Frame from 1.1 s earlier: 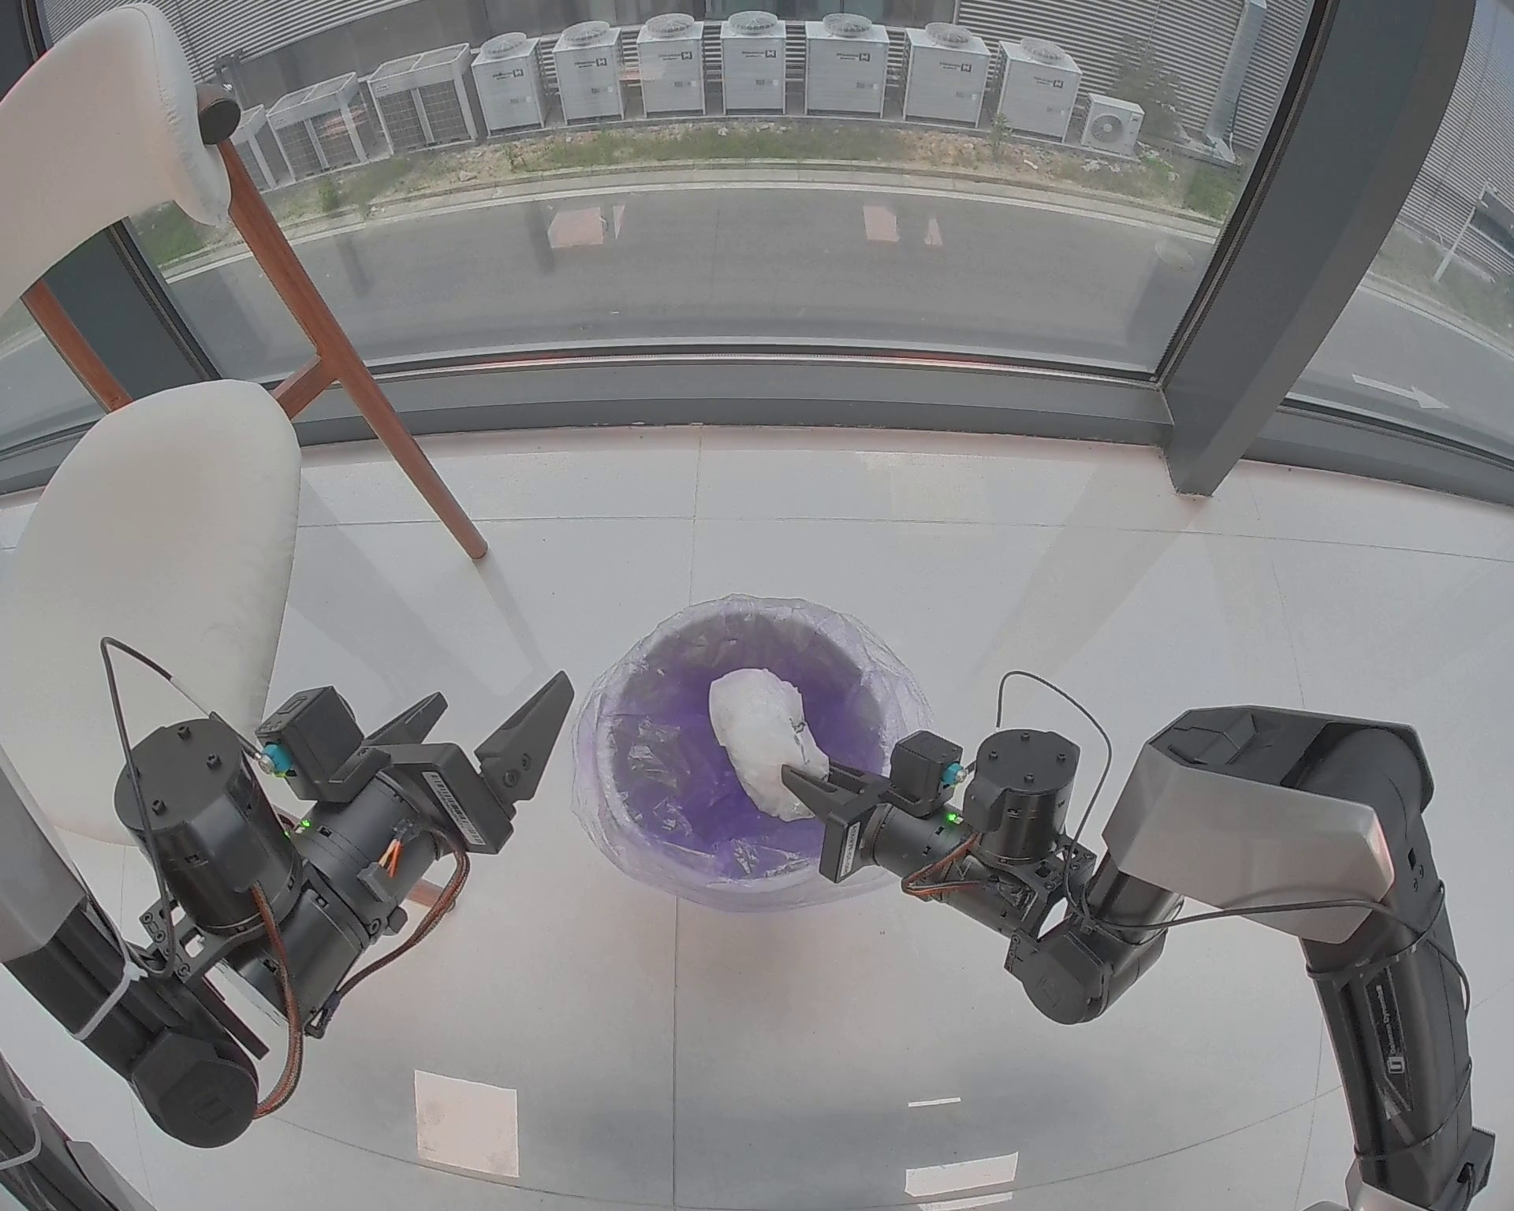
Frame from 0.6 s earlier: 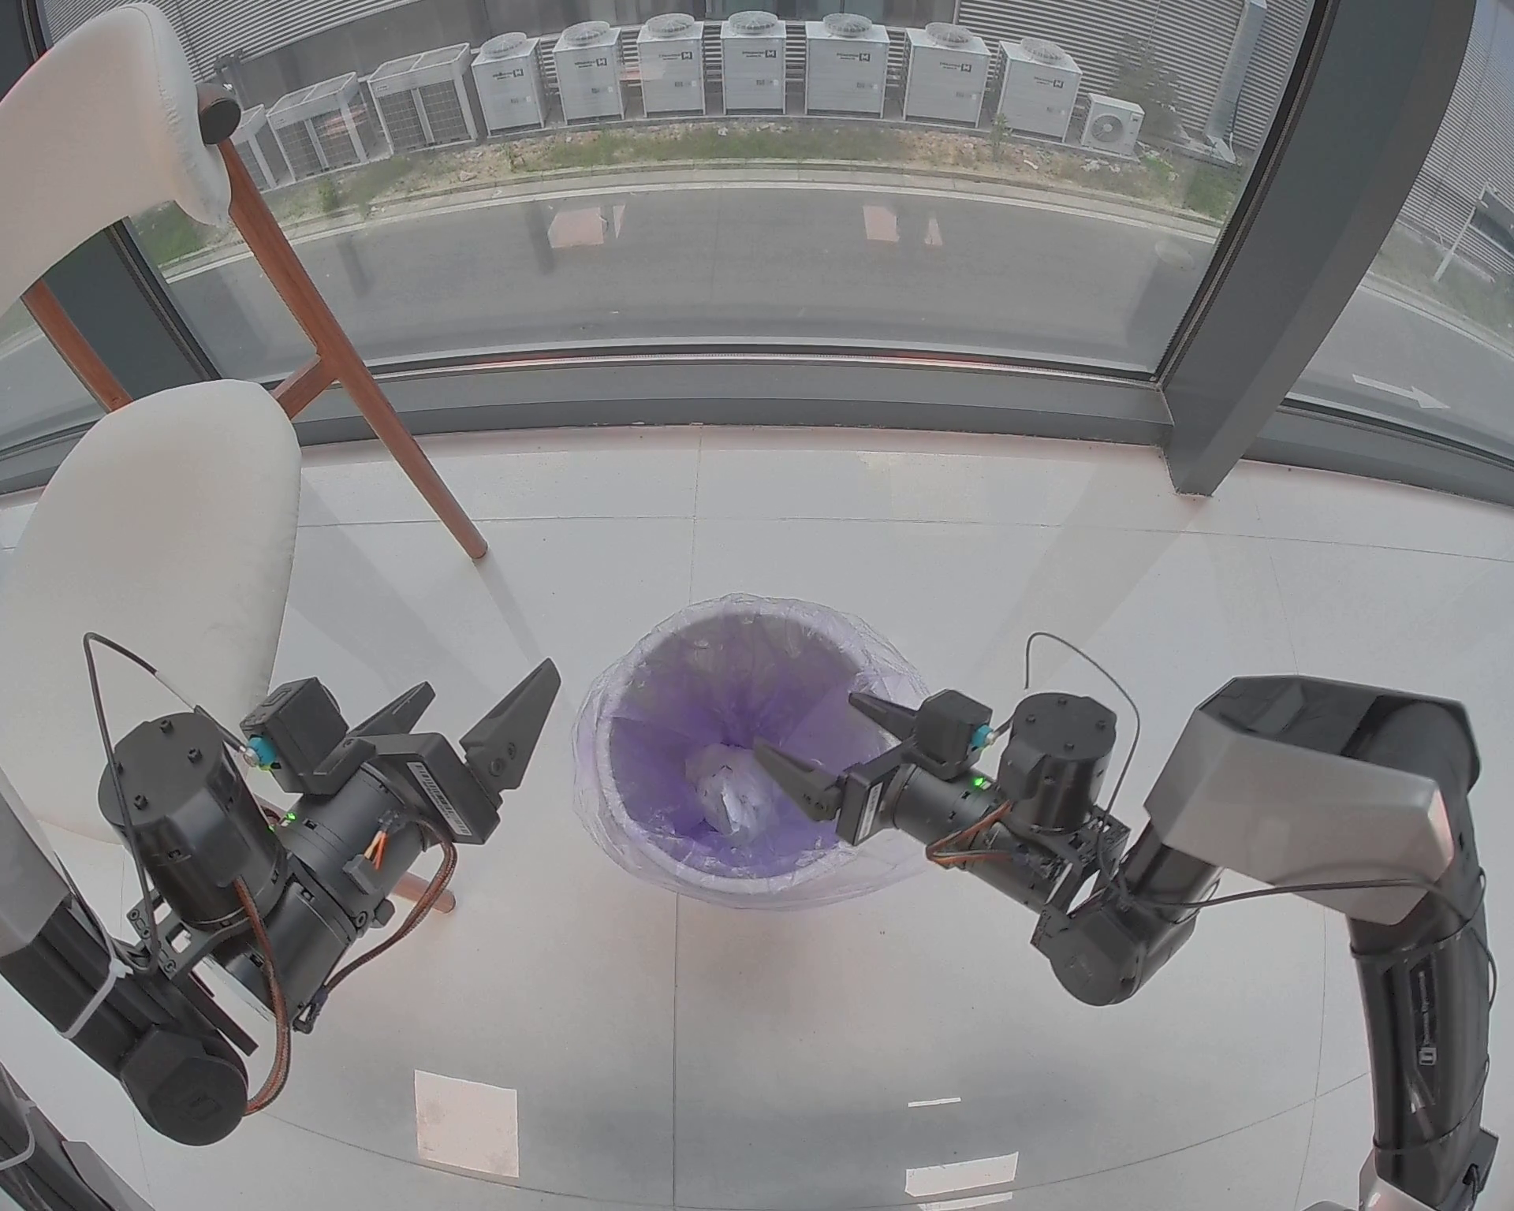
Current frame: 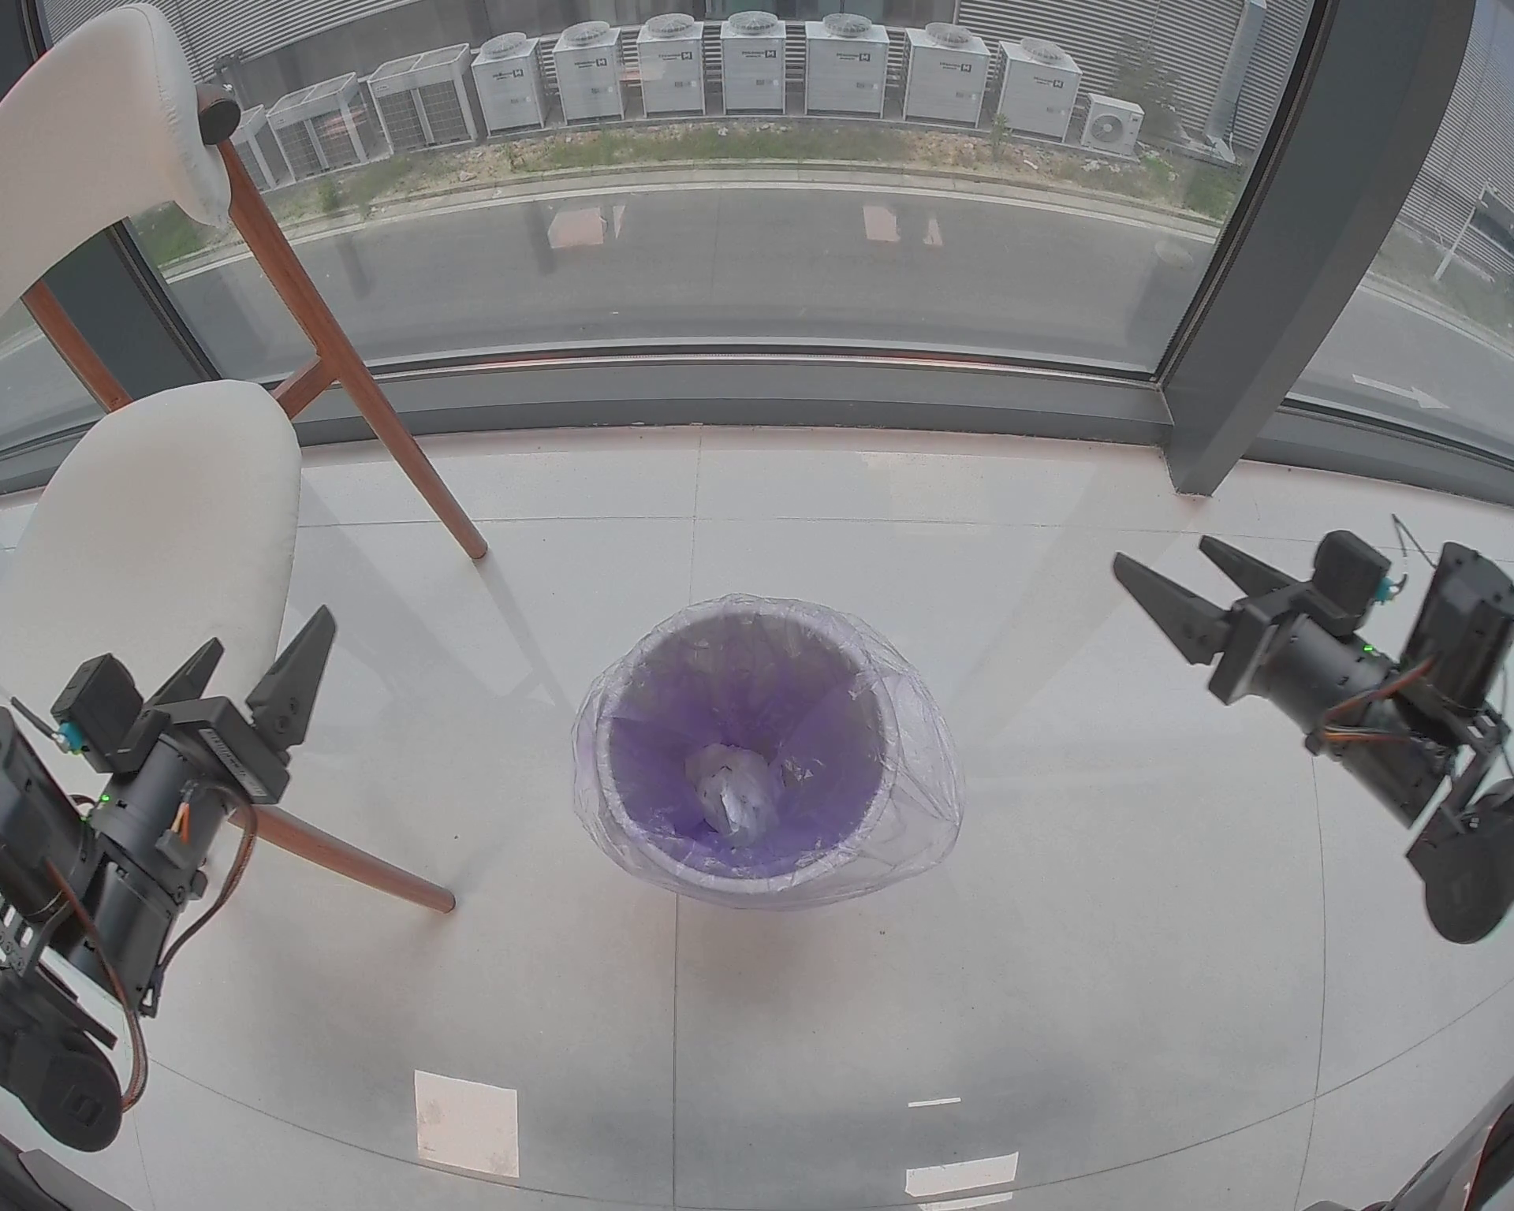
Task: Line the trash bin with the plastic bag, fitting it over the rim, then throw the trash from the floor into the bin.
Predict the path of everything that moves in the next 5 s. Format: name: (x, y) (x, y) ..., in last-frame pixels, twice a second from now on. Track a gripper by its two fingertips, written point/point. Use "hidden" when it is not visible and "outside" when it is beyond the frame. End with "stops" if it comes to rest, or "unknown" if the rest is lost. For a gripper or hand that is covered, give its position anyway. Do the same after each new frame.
robot's left gripper: (213, 648)/(318, 623) (95, 763)/(193, 762) (58, 962)/(156, 1002) (99, 1014)/(206, 1086) (112, 1030)/(224, 1105) (104, 1027)/(215, 1096) (82, 1022)/(192, 1082) stops
robot's right gripper: (1135, 570)/(1216, 555) (1388, 697)/(1445, 660) (1429, 991)/(1501, 920) (1447, 990)/outside (1455, 985)/outside (1429, 1011)/(1509, 955) stops

